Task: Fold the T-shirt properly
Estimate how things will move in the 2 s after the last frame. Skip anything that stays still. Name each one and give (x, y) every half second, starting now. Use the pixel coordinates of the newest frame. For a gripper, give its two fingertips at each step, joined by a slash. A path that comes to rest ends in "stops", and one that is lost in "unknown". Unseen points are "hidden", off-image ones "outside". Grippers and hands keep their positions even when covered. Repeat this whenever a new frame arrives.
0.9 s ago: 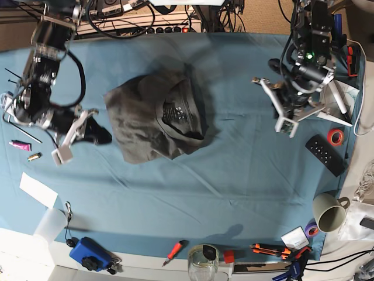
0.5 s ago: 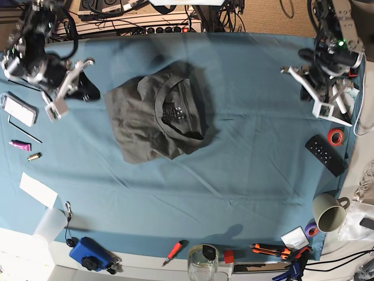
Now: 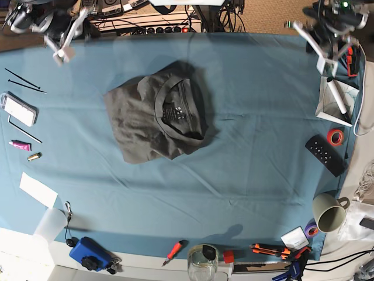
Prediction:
robot's left gripper: (308, 53)/(308, 53) (296, 10)/(295, 10) outside outside outside
robot's right gripper: (97, 29)/(97, 29) outside outside outside (116, 1)/(115, 1)

